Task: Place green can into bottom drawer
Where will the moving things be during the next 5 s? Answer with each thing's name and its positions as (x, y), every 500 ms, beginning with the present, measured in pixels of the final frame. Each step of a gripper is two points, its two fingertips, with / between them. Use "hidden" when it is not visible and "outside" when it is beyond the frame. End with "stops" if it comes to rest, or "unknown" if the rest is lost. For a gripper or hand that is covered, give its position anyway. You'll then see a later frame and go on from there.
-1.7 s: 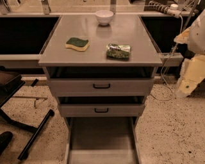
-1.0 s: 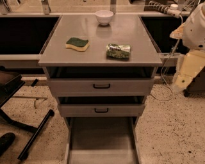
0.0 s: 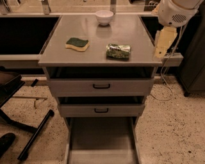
robot gripper: (157, 59)/(152, 13) (150, 58)/(146, 15) (144, 57)/(141, 17) (139, 57)/(137, 20) (135, 58)/(135, 22) (128, 61)/(126, 27) (124, 61)/(121, 29) (122, 63)/(120, 33) (120, 61)/(119, 38) (119, 58)/(118, 43) (122, 61)/(121, 47)

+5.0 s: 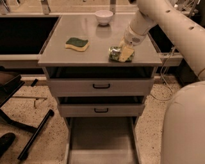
green can: (121, 54) (125, 64) (125, 67) (122, 67) (119, 66) (120, 61) (130, 46) (135, 42) (126, 62) (119, 76) (117, 83)
robot gripper: (122, 61)/(121, 47) (126, 72)/(125, 56) (125, 75)/(124, 59) (122, 74)/(121, 58) (119, 73)/(118, 58) (120, 69)/(119, 53) (130, 55)/(128, 38) (135, 52)/(134, 33) (127, 71)/(125, 52) (121, 86)/(118, 67) (119, 92)/(116, 74)

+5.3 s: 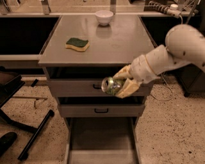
green can: (115, 87) (116, 106) (115, 119) (111, 125) (104, 133) (100, 136) (99, 133) (97, 132) (97, 129) (101, 128) (107, 130)
robot gripper: (118, 96)/(114, 78) (119, 114)/(116, 96) (117, 127)/(114, 110) (113, 133)/(111, 116) (105, 141)/(105, 125) (100, 144)/(101, 129) (100, 140)/(101, 127) (97, 139)/(99, 126) (97, 135)/(99, 123) (101, 135)/(103, 122) (106, 136)/(110, 125)

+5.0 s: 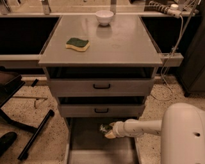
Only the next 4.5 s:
green can: (107, 130) (108, 129) (108, 131) (107, 134) (108, 139) (108, 142) stops
robot gripper: (106, 136)/(110, 125) (107, 135)/(111, 124) (107, 137)/(111, 126) (107, 140)/(110, 129) (108, 144)/(111, 134) (107, 148)/(111, 137) (107, 149)/(111, 138) (107, 149)/(111, 138) (107, 147)/(111, 136) (107, 152)/(113, 133)

